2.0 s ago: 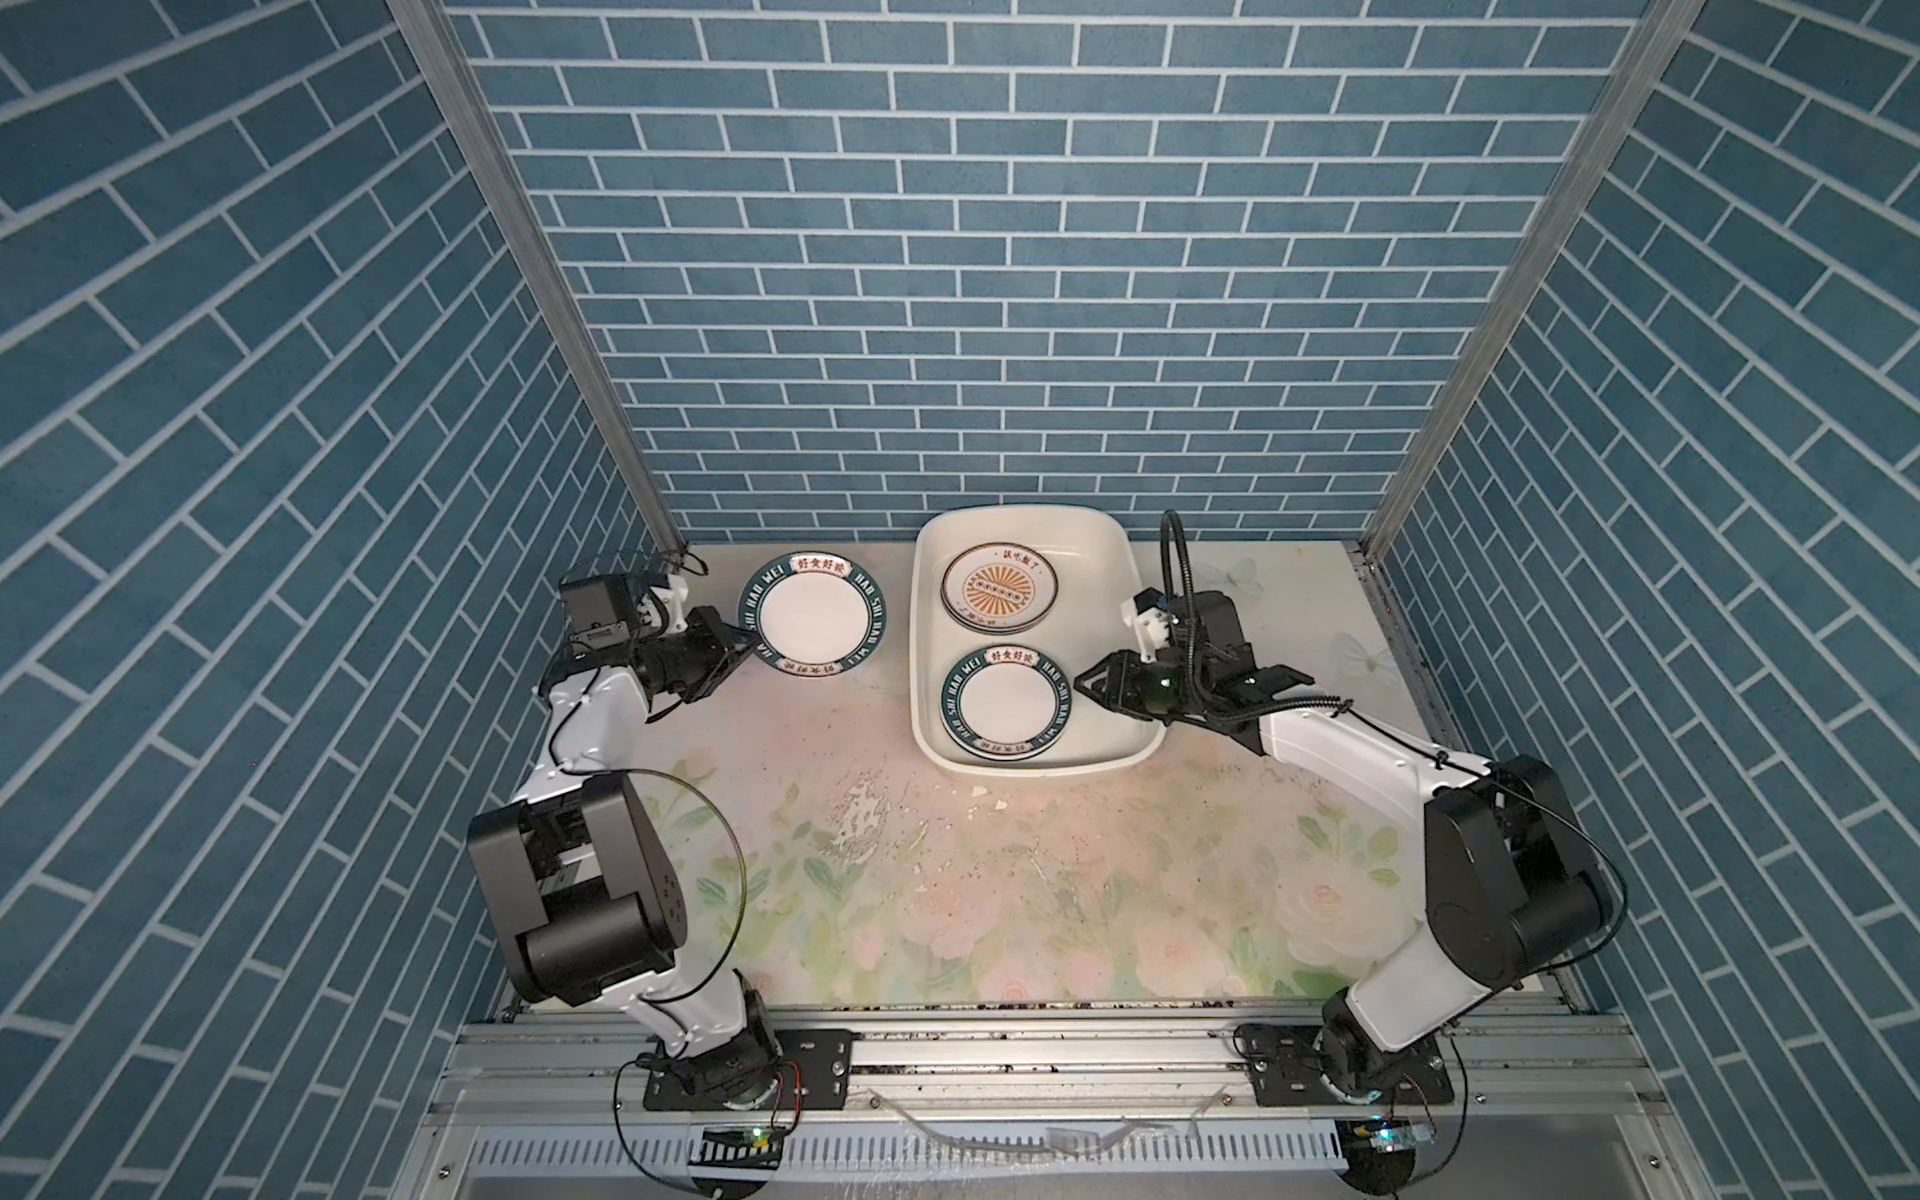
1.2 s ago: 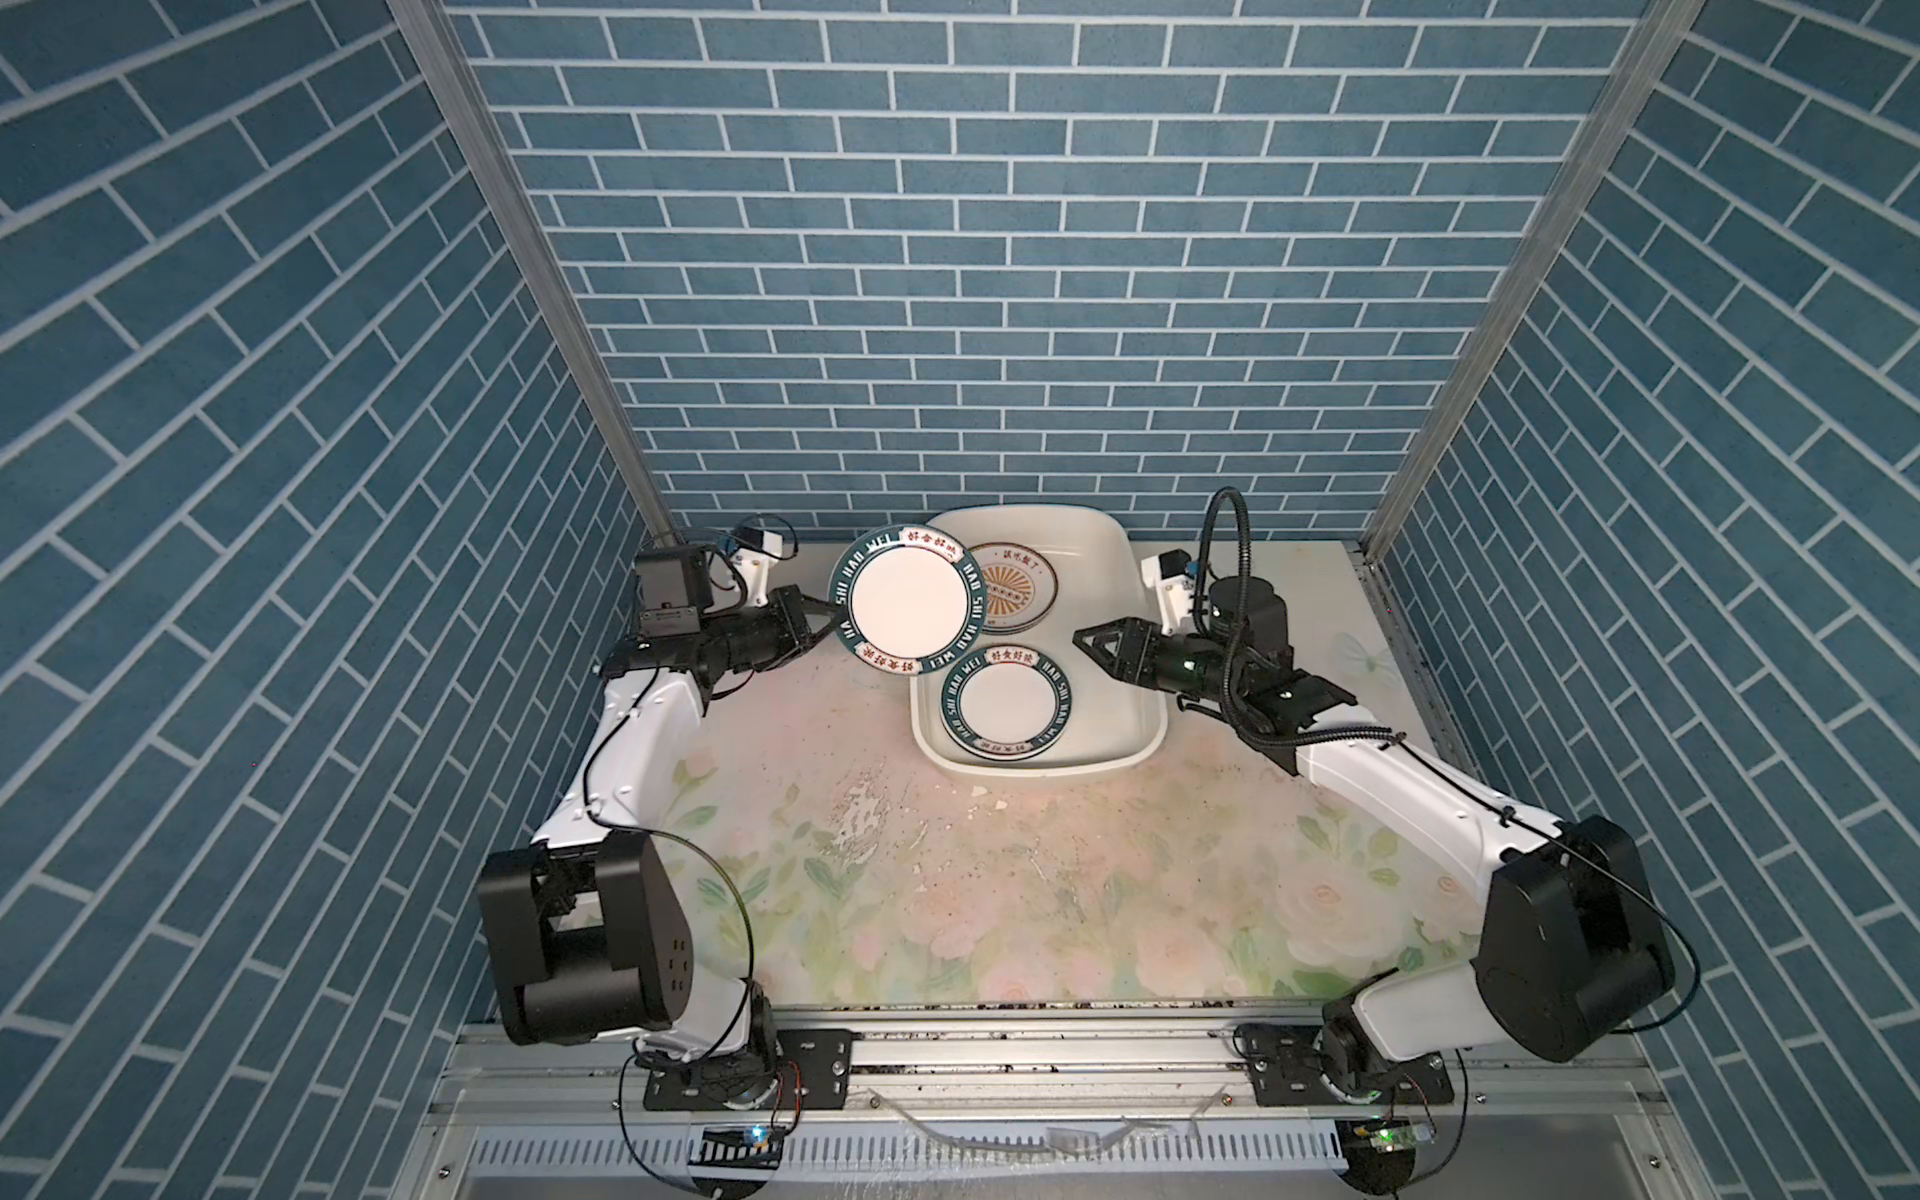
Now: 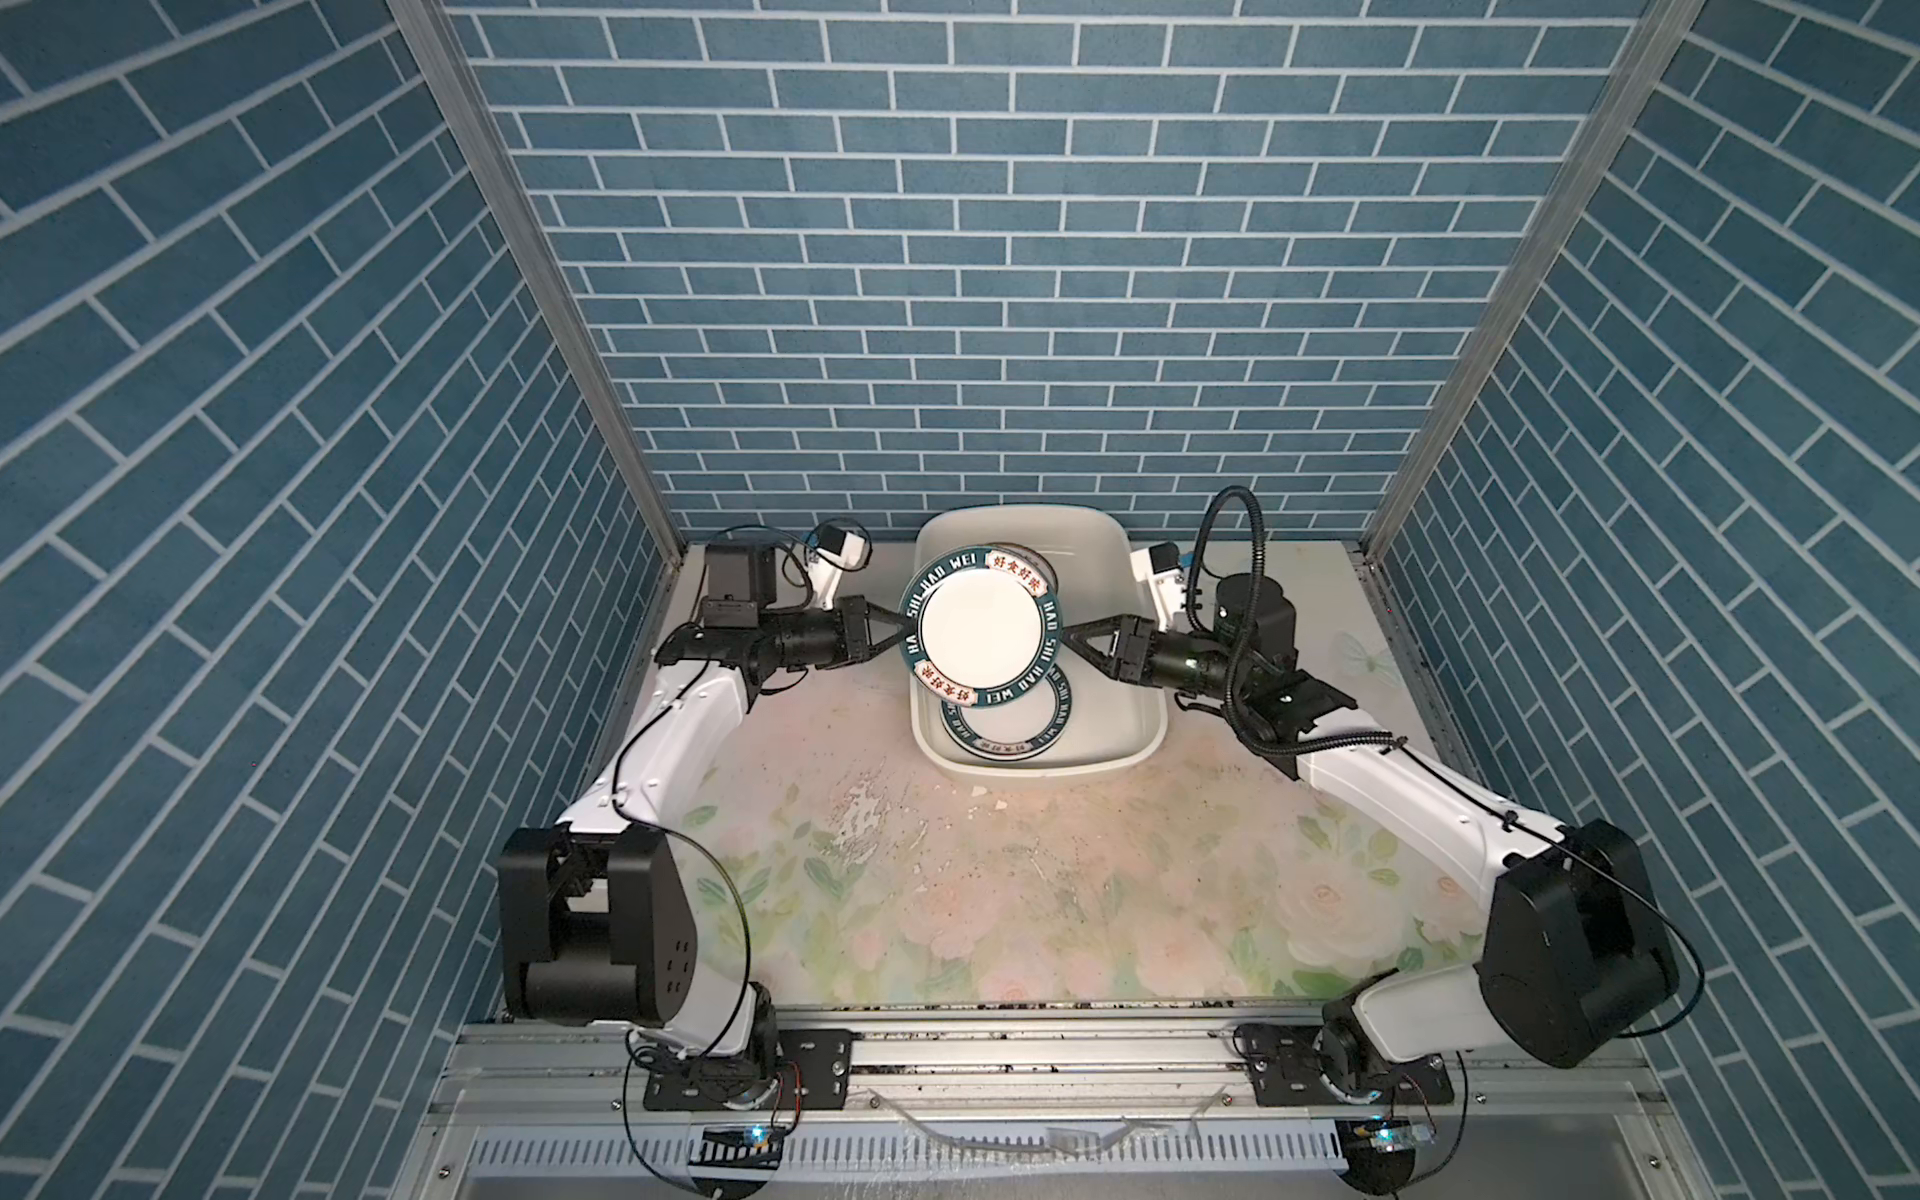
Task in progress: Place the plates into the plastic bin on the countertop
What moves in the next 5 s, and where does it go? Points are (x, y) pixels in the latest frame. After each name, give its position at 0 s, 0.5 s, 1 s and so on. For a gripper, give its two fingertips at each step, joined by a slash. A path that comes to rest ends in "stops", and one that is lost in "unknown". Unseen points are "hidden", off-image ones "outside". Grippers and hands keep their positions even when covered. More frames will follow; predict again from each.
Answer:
white plate with green lettered rim: (981, 627) (986, 630) (993, 633) (993, 634) (999, 635) (1020, 630) (1017, 594) (1014, 573) stops
robot's left gripper: (912, 625)/(915, 624) (918, 627)/(920, 626) (925, 629)/(927, 628) (925, 628)/(929, 627) (903, 624)/(935, 621) (821, 603)/(865, 593) (831, 599)/(873, 593) (870, 603)/(908, 608) (909, 605)/(944, 624) stops
robot's right gripper: (1061, 634)/(1073, 637) (1056, 641)/(1064, 644) (1053, 640)/(1057, 642) (1054, 640)/(1055, 641) (1056, 639)/(1057, 639) (1080, 636)/(1081, 637) (1075, 601)/(1076, 601) (1066, 581)/(1067, 582) stops

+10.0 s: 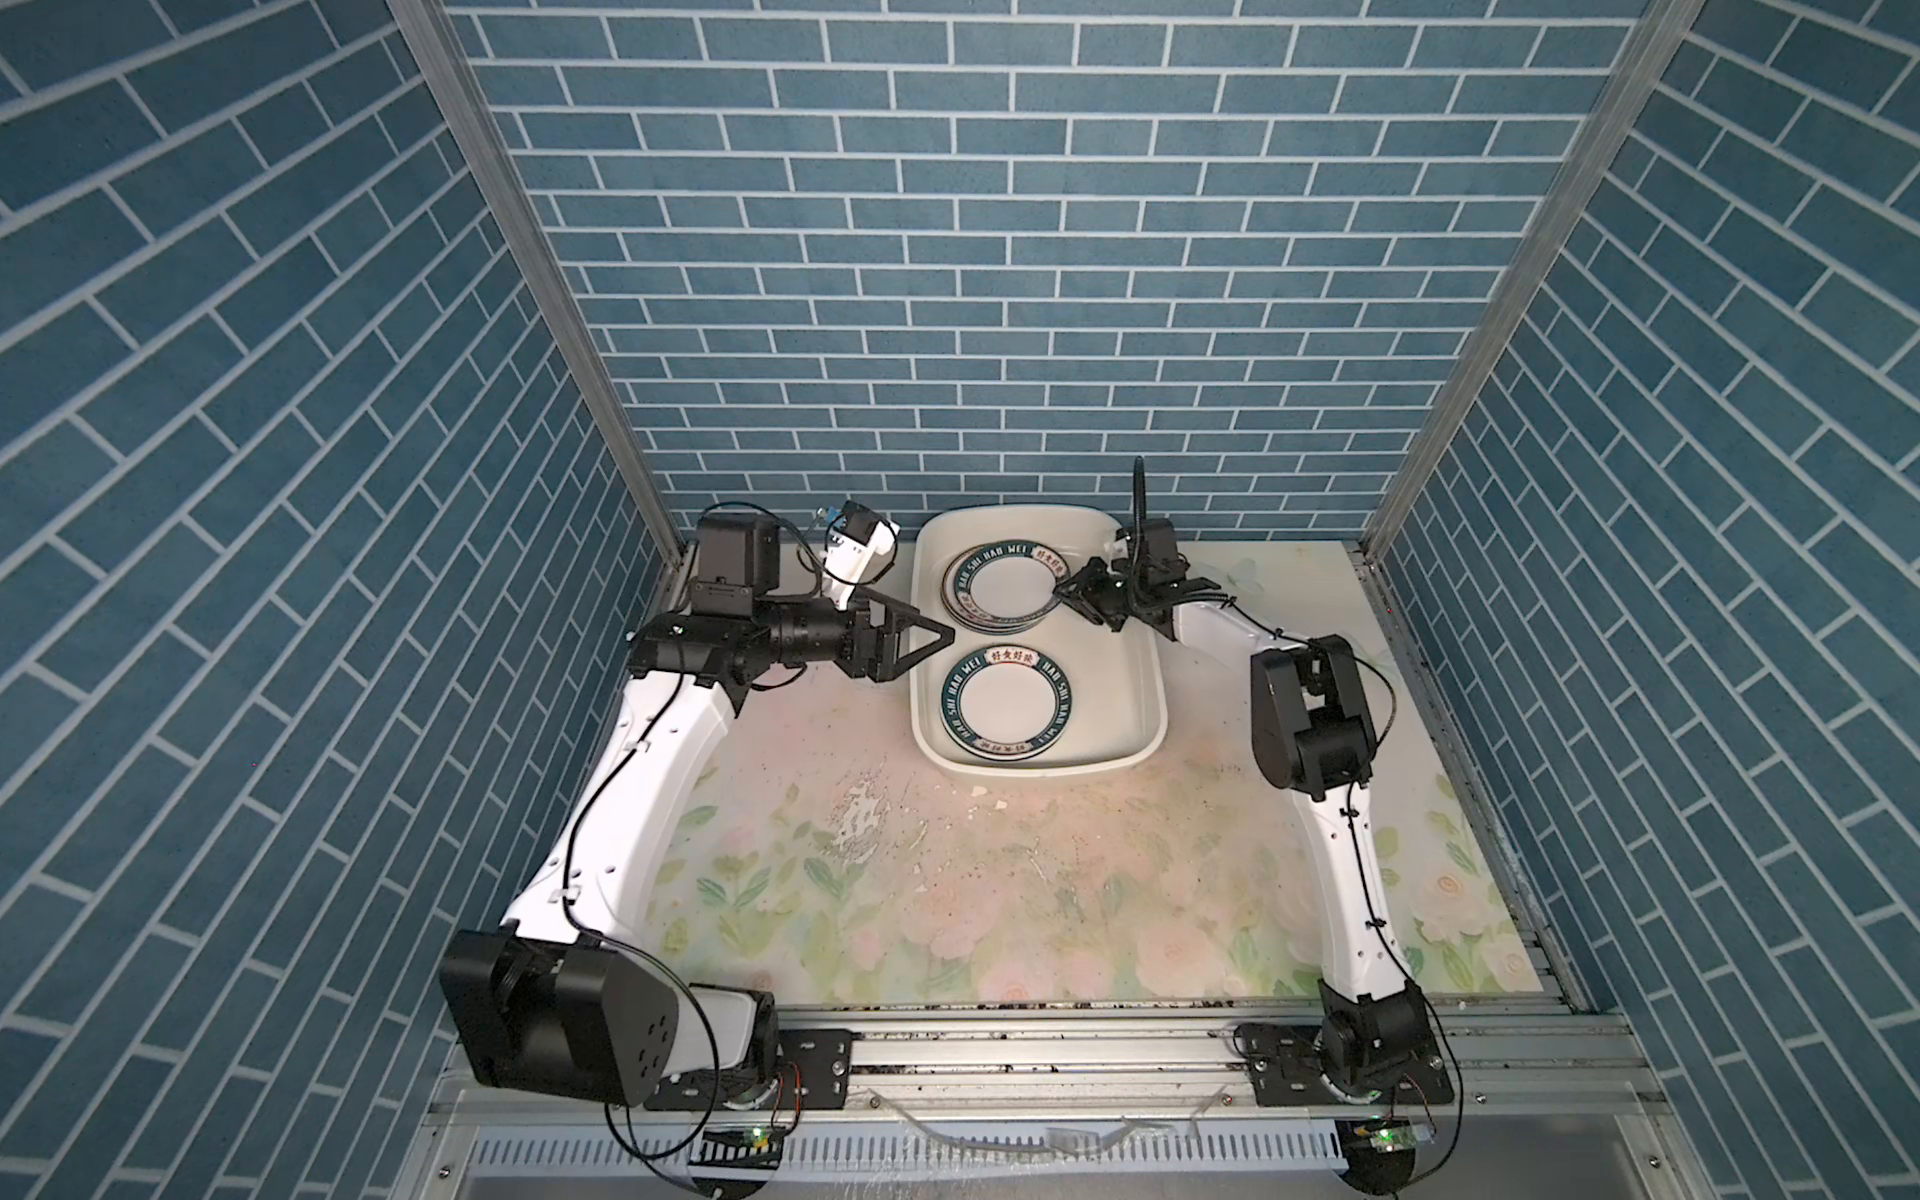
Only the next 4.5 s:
robot's left gripper: (919, 613)/(952, 634) (919, 613)/(952, 634) (919, 613)/(953, 634) (919, 613)/(952, 634) (913, 614)/(952, 639) (852, 607)/(914, 626) (792, 614)/(867, 616) (737, 651)/(813, 649) (750, 684)/(822, 686) (763, 729)/(832, 734)
robot's right gripper: (1053, 589)/(1059, 596) (1053, 594)/(1056, 597) (1047, 589)/(1051, 593) (1046, 592)/(1052, 598) (1046, 593)/(1053, 598) (1068, 536)/(1086, 544) (1145, 570)/(1205, 583) (1272, 631)/(1344, 648) (1293, 711)/(1367, 728) (1298, 713)/(1370, 731)

